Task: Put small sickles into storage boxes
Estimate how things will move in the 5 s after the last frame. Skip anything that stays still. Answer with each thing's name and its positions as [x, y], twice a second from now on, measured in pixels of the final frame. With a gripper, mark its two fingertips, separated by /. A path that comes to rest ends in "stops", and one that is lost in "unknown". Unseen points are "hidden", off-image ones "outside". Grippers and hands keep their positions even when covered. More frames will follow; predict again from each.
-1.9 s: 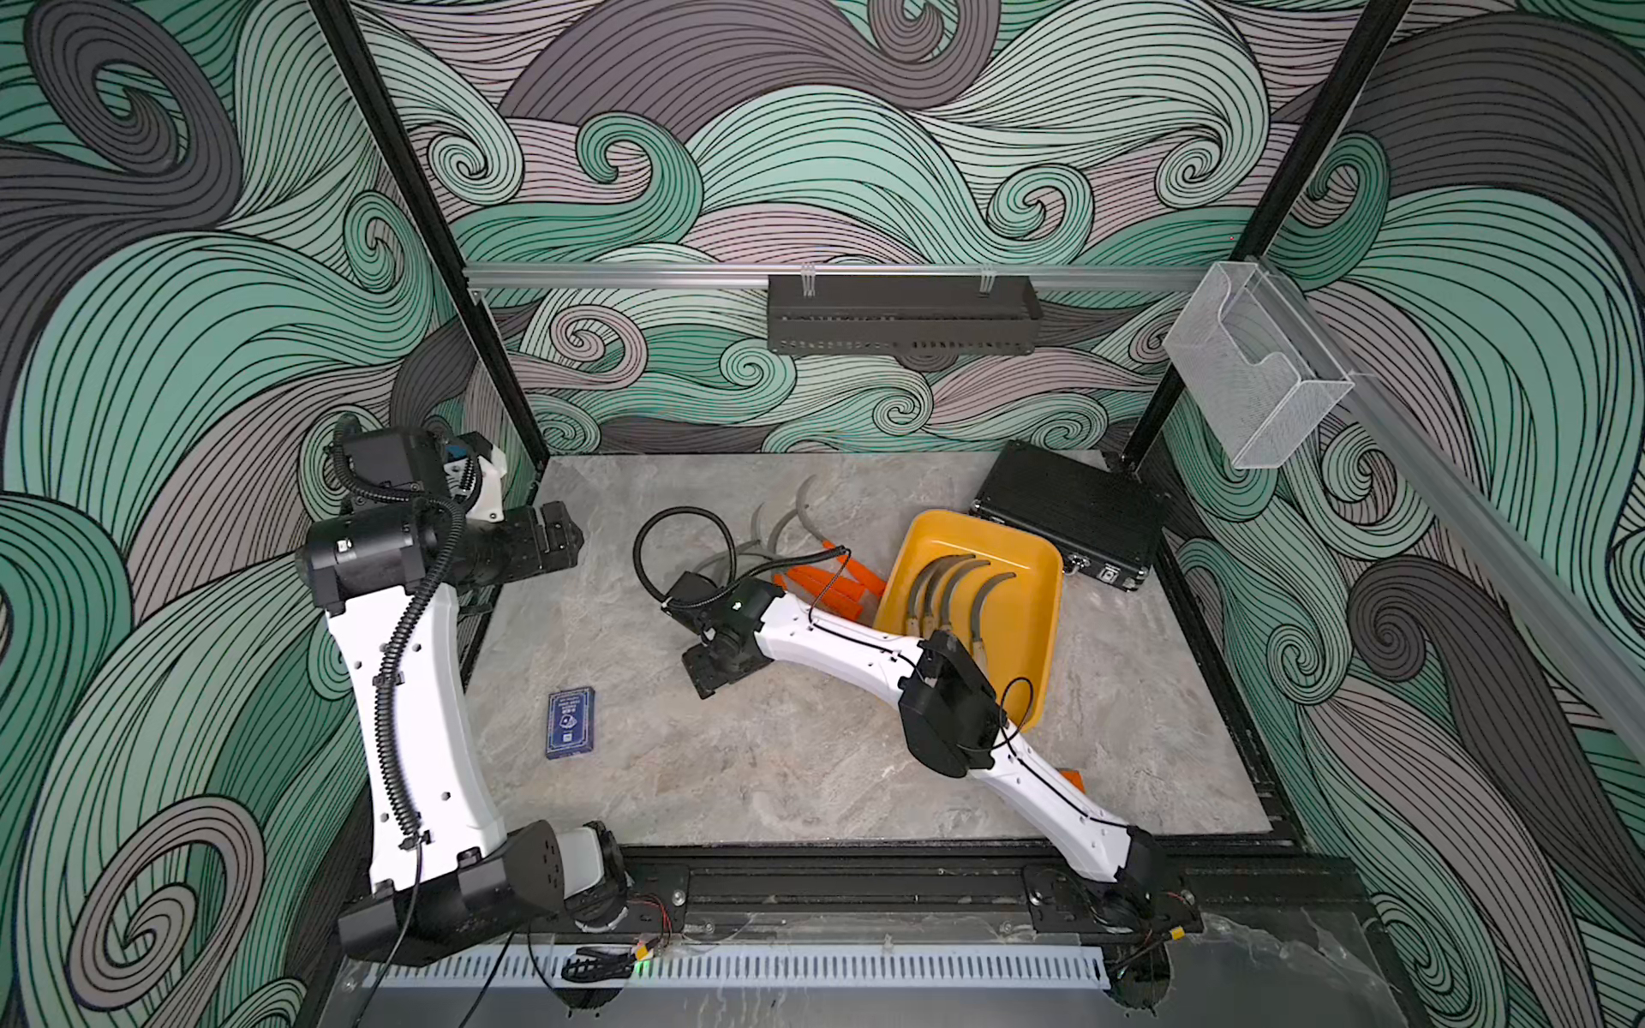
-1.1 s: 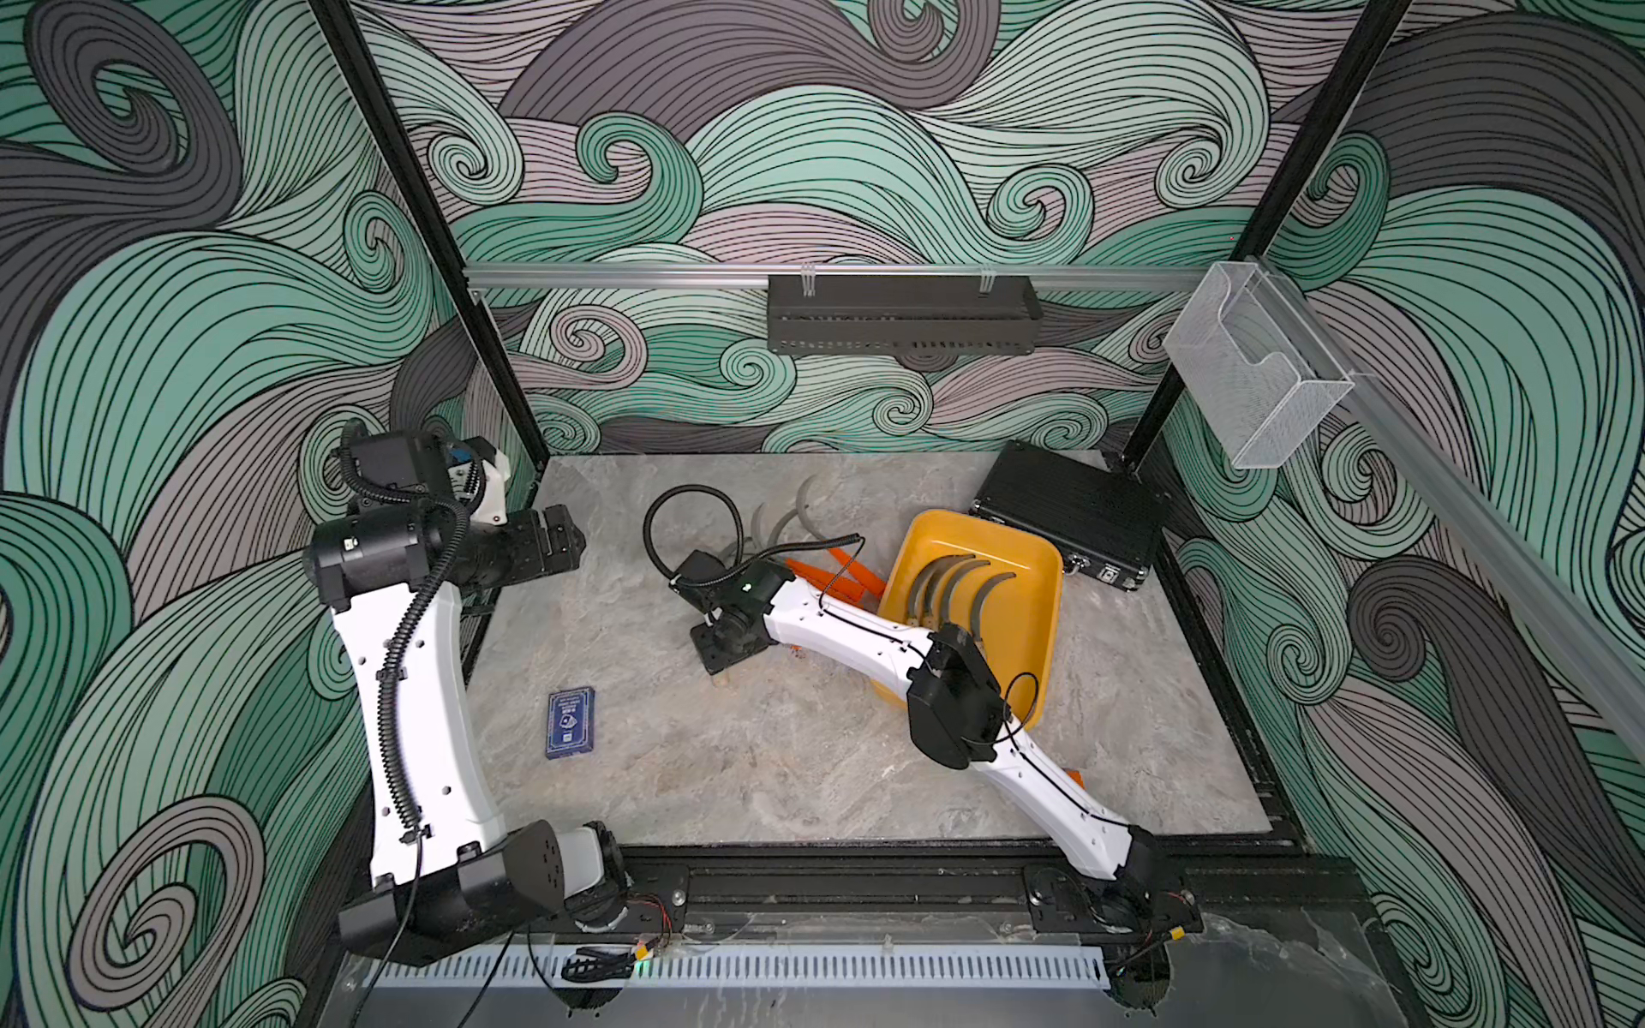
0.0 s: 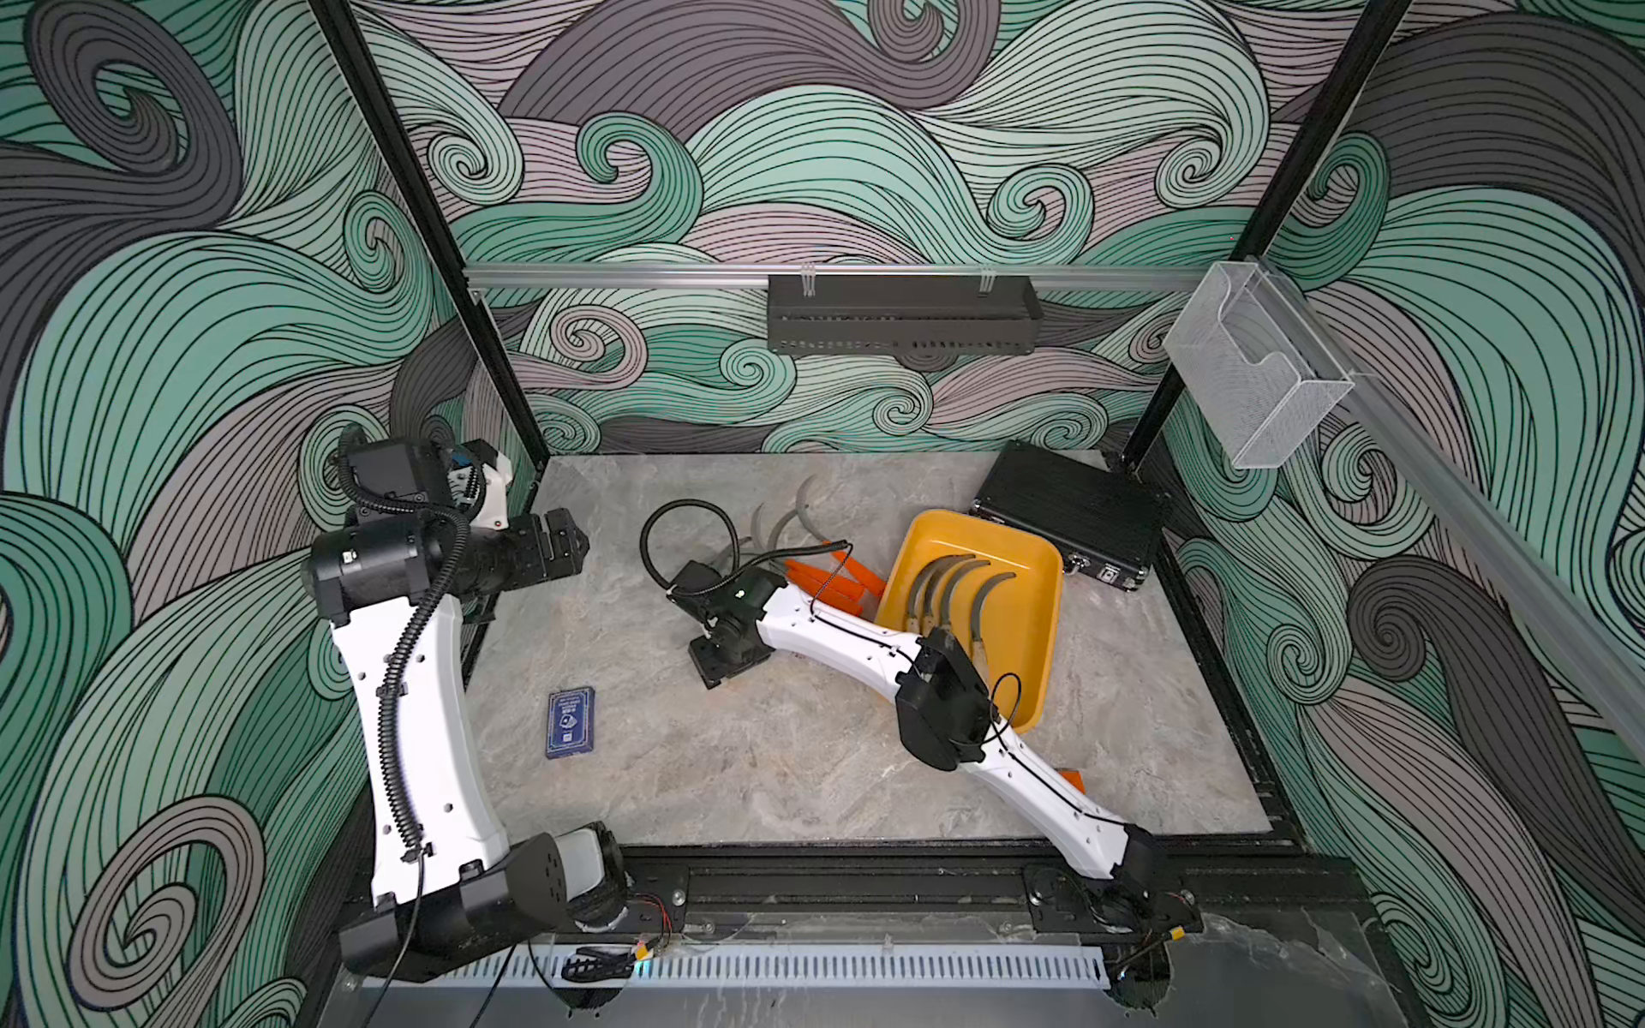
wooden-handled sickle: [715, 607] [715, 607] [711, 603] [706, 596] [700, 582] [705, 563] [754, 544] [857, 553] [942, 584] [964, 586] [972, 581]
robot's left gripper: [506, 564]/[585, 543] [509, 564]/[587, 543] [512, 562]/[589, 541] [511, 559]/[588, 540] [506, 551]/[585, 532] [503, 543]/[584, 530] [514, 541]/[593, 530] [535, 549]/[608, 542] [567, 561]/[635, 558] stops
robot's right gripper: [707, 676]/[738, 660] [722, 676]/[744, 665] [730, 672]/[742, 667] [732, 665]/[744, 659] [722, 649]/[734, 645] [725, 626]/[738, 622] [775, 620]/[787, 618] [875, 633]/[888, 633] [948, 669]/[960, 672] [958, 656]/[971, 661] [966, 644]/[977, 650]

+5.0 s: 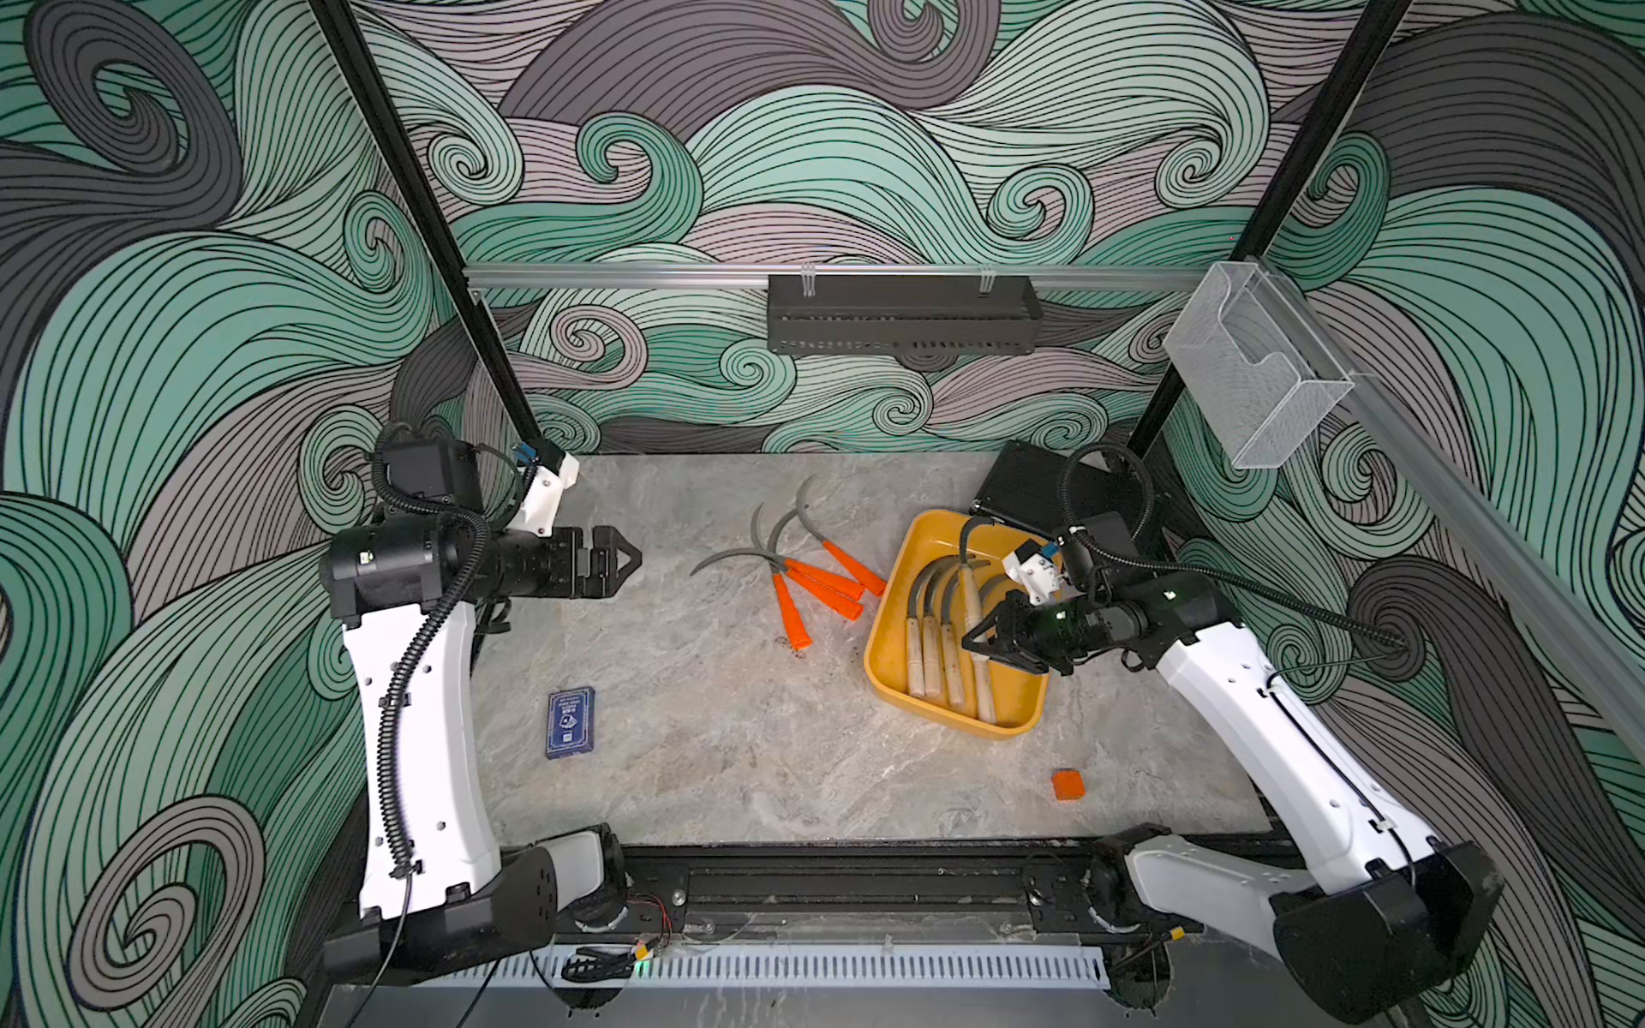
wooden-handled sickle: [972, 581] [967, 594] [963, 606] [959, 617] [959, 621] [958, 626] [956, 633] stops
robot's right gripper: [966, 644]/[977, 650] [961, 649]/[972, 655] [952, 648]/[964, 654] [949, 656]/[960, 661] [950, 659]/[962, 664] [946, 664]/[958, 668] [943, 674]/[956, 677] [943, 679]/[959, 681] [949, 687]/[971, 690] [950, 652]/[973, 657] [908, 701]/[963, 710]

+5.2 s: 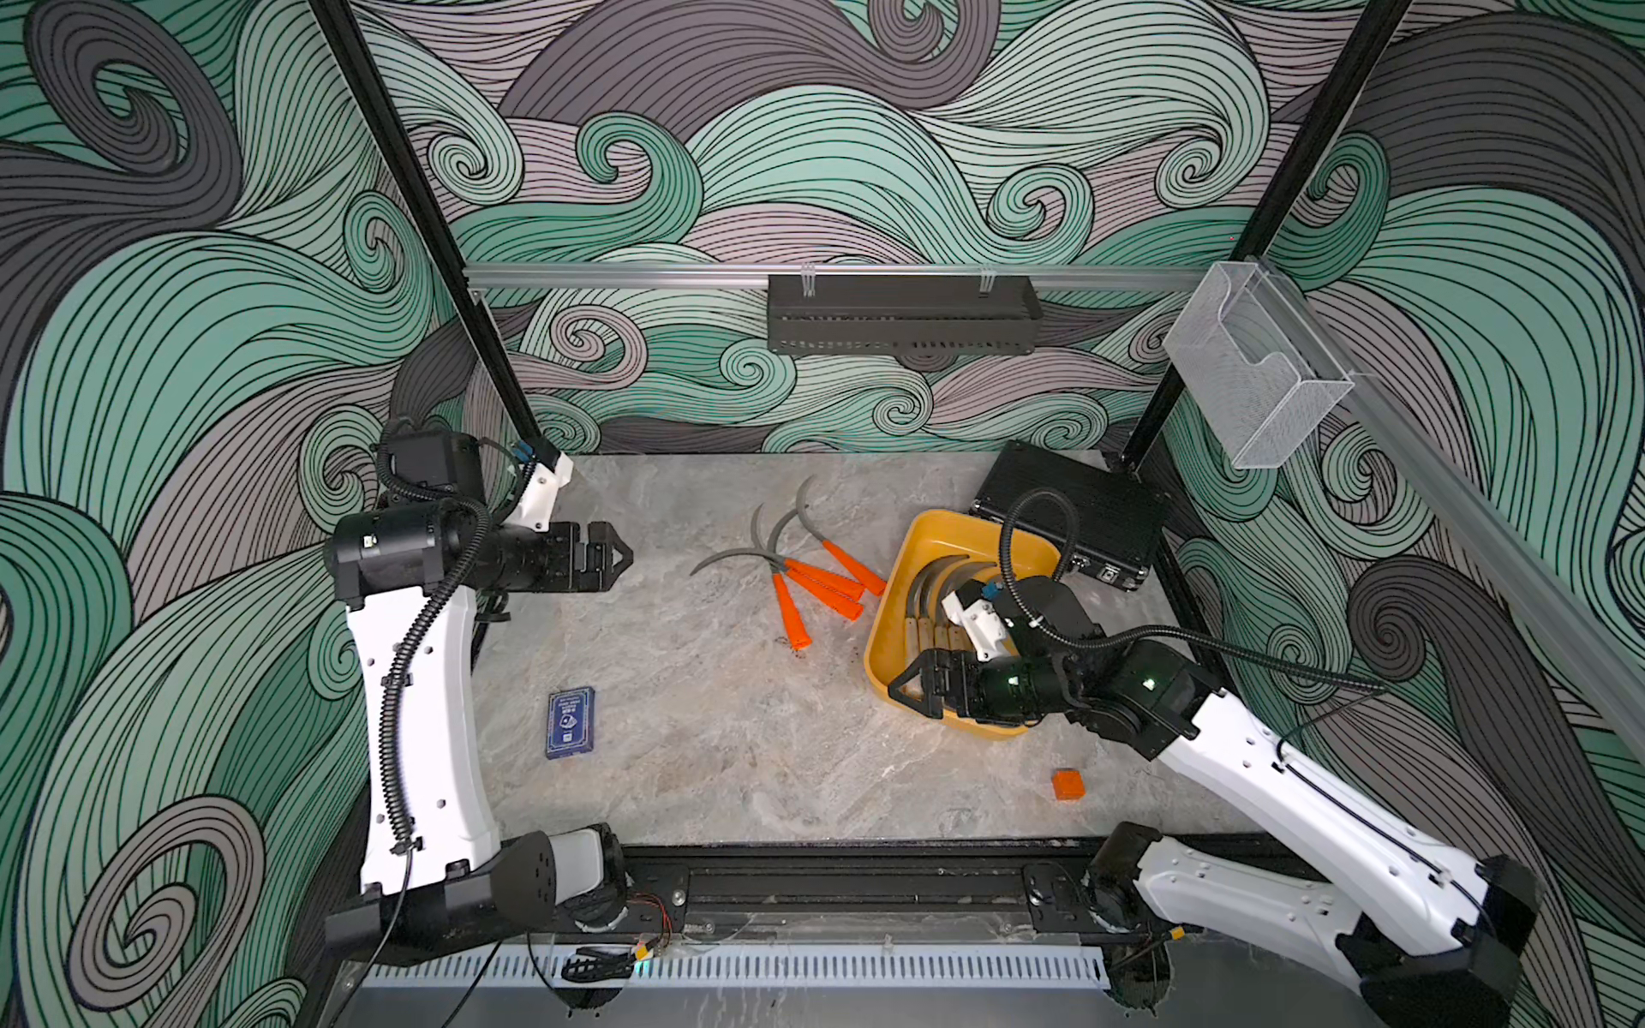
robot's left gripper: [557, 560]/[630, 557] [554, 561]/[627, 559] [545, 581]/[618, 573] [548, 552]/[614, 539] [549, 549]/[618, 539] [541, 578]/[611, 561] [533, 599]/[610, 590] stops
robot's right gripper: [890, 692]/[942, 700] [835, 699]/[882, 696] [818, 693]/[861, 681] [856, 652]/[902, 636] [866, 616]/[910, 601] [840, 610]/[877, 599] [814, 610]/[851, 598] [804, 605]/[839, 592] [814, 574]/[849, 565] [820, 575]/[856, 566] [822, 560]/[860, 553]

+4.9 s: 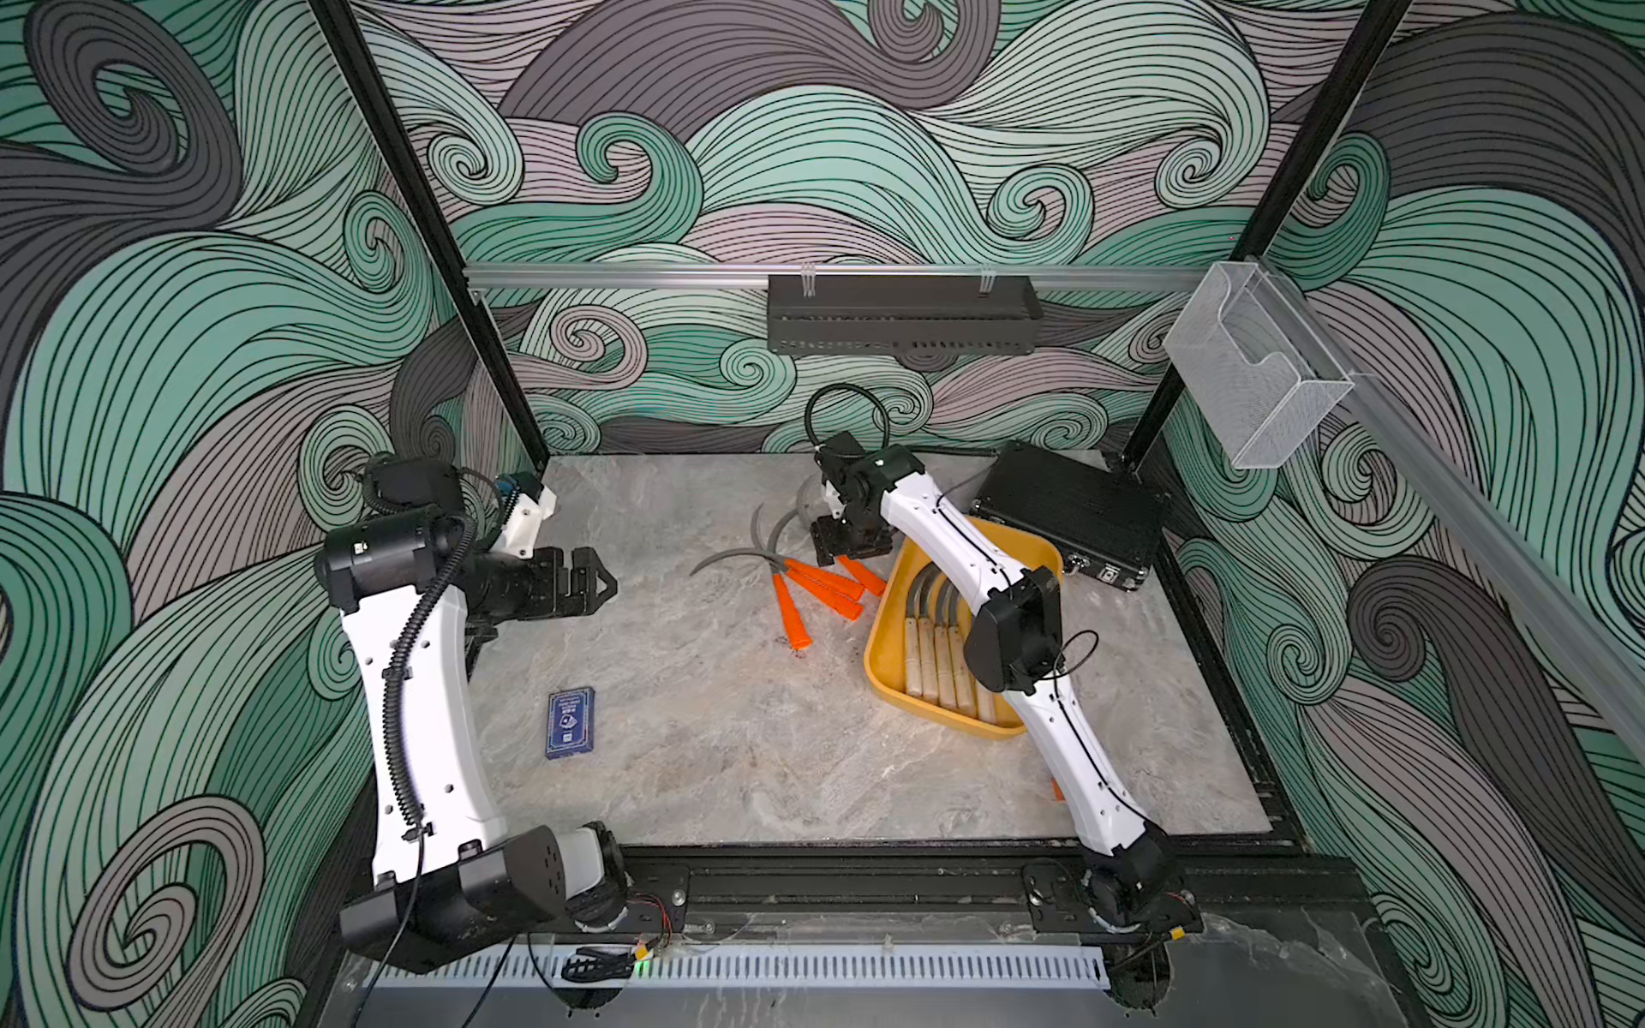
robot's right gripper: [822, 561]/[860, 554] [829, 549]/[868, 545] [827, 555]/[865, 551] [821, 559]/[860, 556] [818, 561]/[856, 560] [818, 570]/[854, 568] [810, 595]/[841, 589] [809, 595]/[834, 588] [791, 632]/[820, 619] [794, 629]/[822, 617] [816, 603]/[835, 596]

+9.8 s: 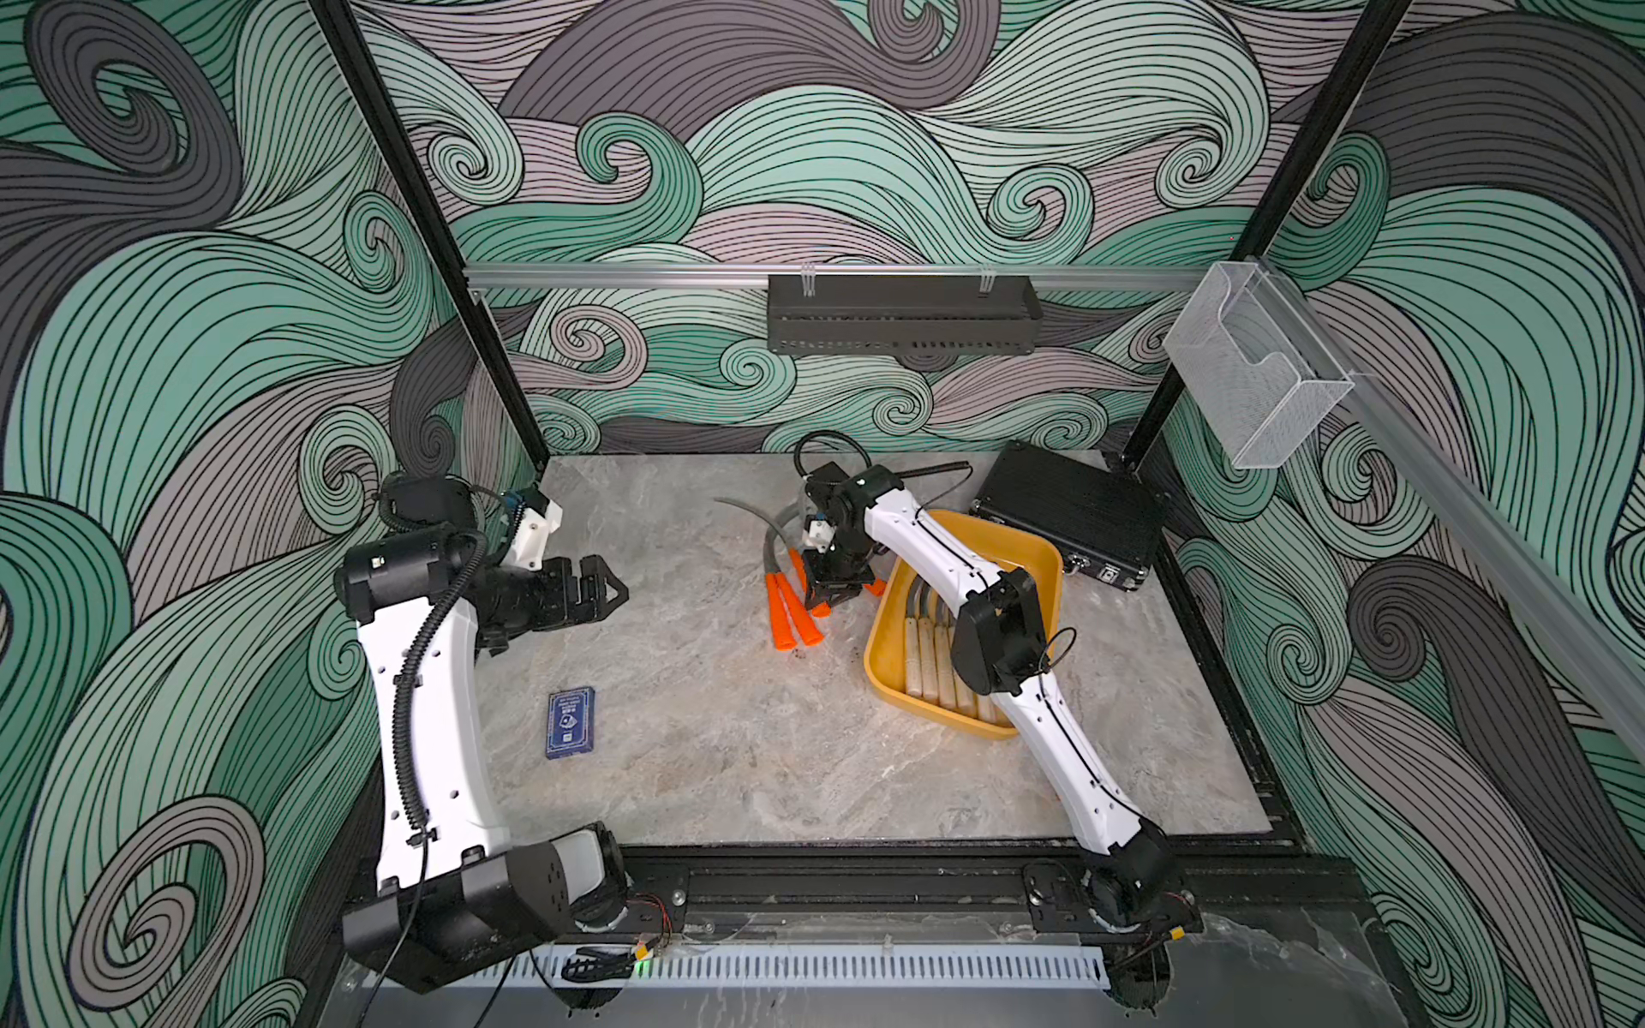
orange-handled sickle: [781, 550] [776, 522] [797, 533] [817, 543] [866, 559] [919, 575] [972, 591] [979, 597] [979, 602] [979, 608] [979, 615]
robot's left gripper: [556, 611]/[624, 594] [555, 603]/[623, 586] [545, 575]/[616, 558] [543, 561]/[612, 544] [549, 554]/[616, 537] [553, 561]/[619, 543] [555, 568]/[621, 551] stops
robot's right gripper: [811, 606]/[825, 605] [796, 583]/[809, 585] [797, 582]/[811, 586] [834, 605]/[848, 609] [910, 652]/[923, 658] [960, 671]/[973, 680] [982, 673]/[997, 681] stops

